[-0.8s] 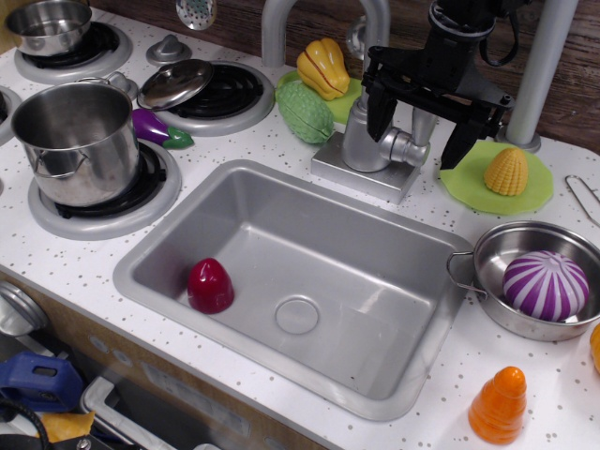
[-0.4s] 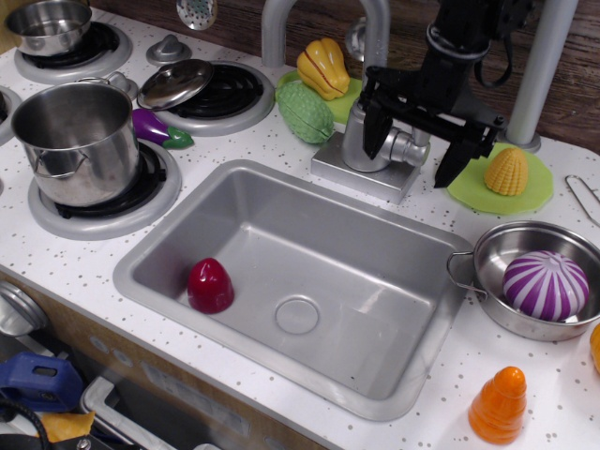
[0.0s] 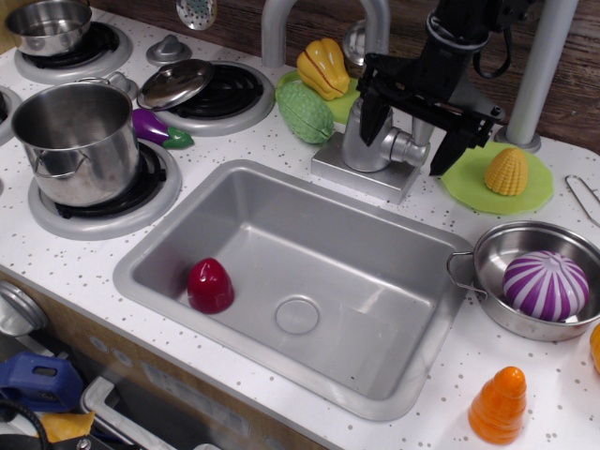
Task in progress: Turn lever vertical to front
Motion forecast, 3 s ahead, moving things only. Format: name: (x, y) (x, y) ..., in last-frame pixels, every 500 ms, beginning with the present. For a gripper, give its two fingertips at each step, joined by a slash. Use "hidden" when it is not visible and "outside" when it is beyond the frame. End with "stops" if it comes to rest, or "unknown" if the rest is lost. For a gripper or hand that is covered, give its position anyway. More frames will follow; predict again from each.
gray faucet lever: (423, 127) (423, 127) (423, 127) (423, 127) (421, 130) (417, 140) (414, 145)
black robot gripper: (367, 146)/(432, 175) (387, 120)/(453, 148) (401, 109)/(460, 132) (406, 116)/(446, 131) (404, 124)/(436, 135) (395, 142)/(430, 151) (390, 153)/(427, 160)

